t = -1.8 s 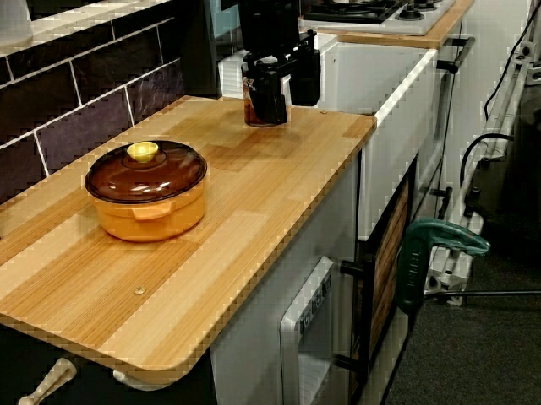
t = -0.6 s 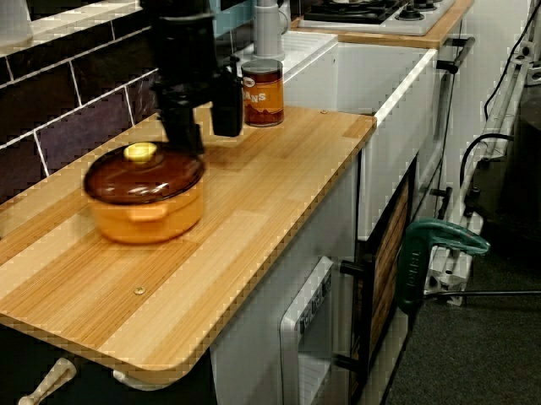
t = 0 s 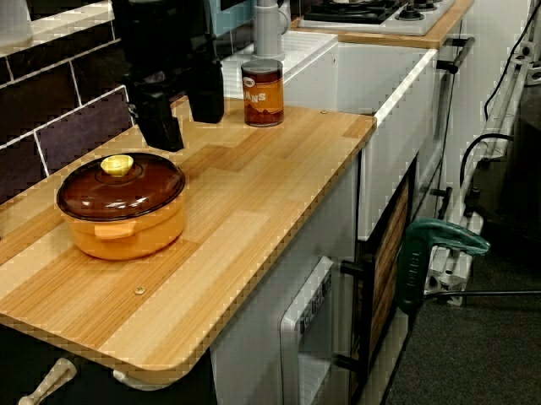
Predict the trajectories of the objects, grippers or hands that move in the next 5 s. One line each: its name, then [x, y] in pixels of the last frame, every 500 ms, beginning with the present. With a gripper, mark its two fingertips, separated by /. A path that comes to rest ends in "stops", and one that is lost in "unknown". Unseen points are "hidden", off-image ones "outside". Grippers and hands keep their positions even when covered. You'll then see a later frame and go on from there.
orange pot: [123, 208] [123, 208] [123, 208] [123, 208] [123, 208] [123, 208] [123, 208] [126, 207] [137, 202] [146, 197] [150, 195]
brown transparent lid with yellow knob: [121, 186] [121, 186] [121, 186] [121, 186] [121, 186] [121, 186] [121, 186] [123, 184] [135, 179] [157, 143] [189, 106]
black robot gripper: [170, 149]/[208, 121] [146, 137]/[185, 109] [123, 136]/[166, 108] [104, 154]/[151, 126] [85, 172]/[136, 144] [89, 179]/[139, 153] [95, 183]/[142, 159] [108, 181]/[146, 161] [122, 174]/[151, 158] [145, 137]/[169, 124] [178, 100]/[200, 88]

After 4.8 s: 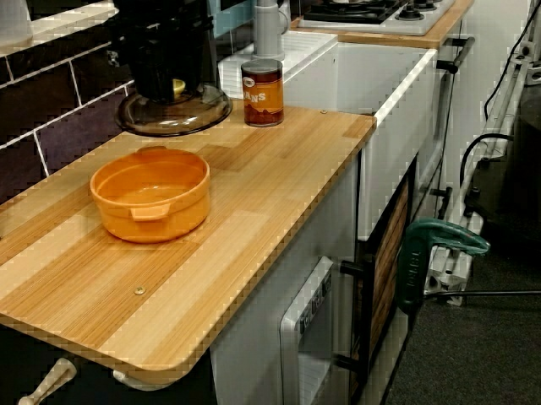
brown transparent lid with yellow knob: [174, 109] [211, 102] [235, 111] [240, 142] [241, 149] stops
black robot gripper: [162, 102]/[185, 90] [202, 96]/[222, 86] [228, 105]/[246, 96] [233, 138]/[252, 128] [230, 138]/[252, 122] [225, 129]/[252, 108] [208, 128]/[243, 105] [171, 139]/[221, 121] [134, 149]/[199, 138] [144, 171]/[208, 162] [155, 193]/[218, 186]

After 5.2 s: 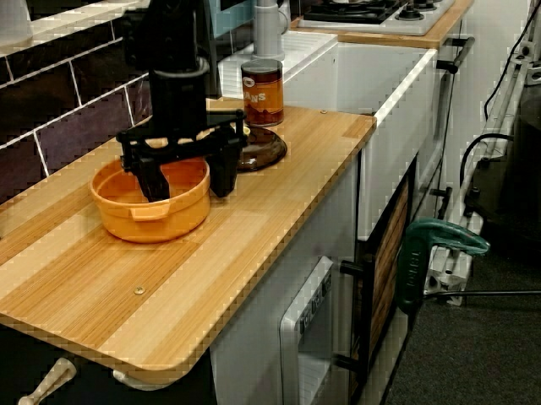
orange pot: [150, 195] [144, 184] [138, 172] [137, 132] [139, 72] [142, 21] [149, 2] [145, 16] [146, 29] [156, 40] [167, 51]
black robot gripper: [159, 202]/[221, 196] [168, 183]/[213, 179] [177, 164]/[205, 163] outside outside outside outside outside outside outside [193, 59]/[215, 46]

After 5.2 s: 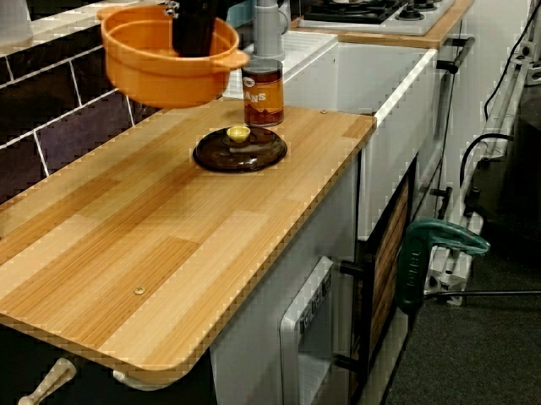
orange pot: [171, 56] [160, 97] [150, 138] [140, 180] [140, 194] [143, 201] stops
black robot gripper: [193, 59]/[215, 46] [184, 98]/[204, 84] [174, 138]/[194, 123] [165, 177]/[184, 162] [160, 179]/[182, 159] [157, 171]/[183, 147] [184, 130]/[212, 107] [219, 90]/[253, 72] [230, 64]/[268, 49] [238, 50]/[281, 37] [249, 43]/[296, 32]

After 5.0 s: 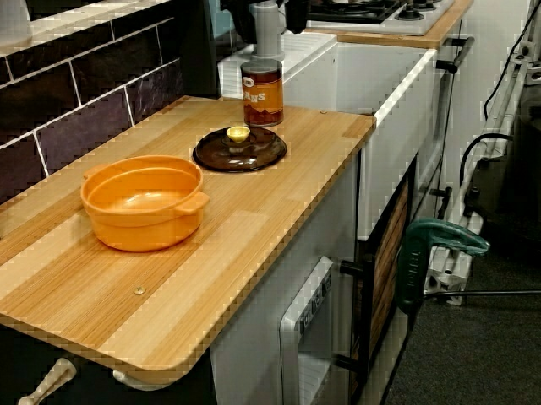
brown transparent lid with yellow knob: [240, 149] [240, 149] [240, 149] [240, 149] [240, 149] [239, 150] [234, 154] [222, 162] [211, 171] stops
can of beans: [263, 93] [263, 93] [263, 93] [263, 93] [263, 93] [267, 96] [267, 105] [262, 119] [258, 134] [265, 135] [265, 135]
black robot gripper: [249, 43]/[296, 32] [265, 51]/[308, 41] [270, 58]/[311, 48] [260, 61]/[302, 53] [249, 64]/[292, 57] [244, 97]/[288, 86] [236, 118]/[282, 104] [226, 121]/[274, 106] [216, 124]/[265, 108] [212, 121]/[262, 106] [211, 111]/[260, 92]

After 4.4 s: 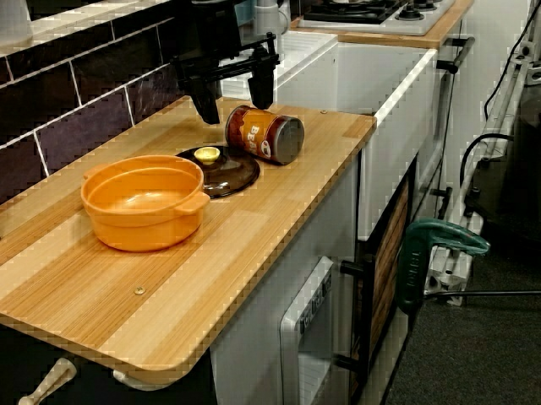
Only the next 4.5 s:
can of beans: [265, 135] [265, 135] [265, 135] [265, 135] [267, 133] [274, 129] [280, 124] [292, 117] [312, 105] hidden
black robot gripper: [212, 123]/[263, 109] [211, 113]/[261, 95] [210, 103]/[259, 81] [223, 128]/[267, 103] [237, 156]/[275, 131] [239, 153]/[274, 130] [241, 150]/[272, 129] [250, 145]/[278, 127] [277, 132]/[304, 118] [293, 120]/[319, 105]

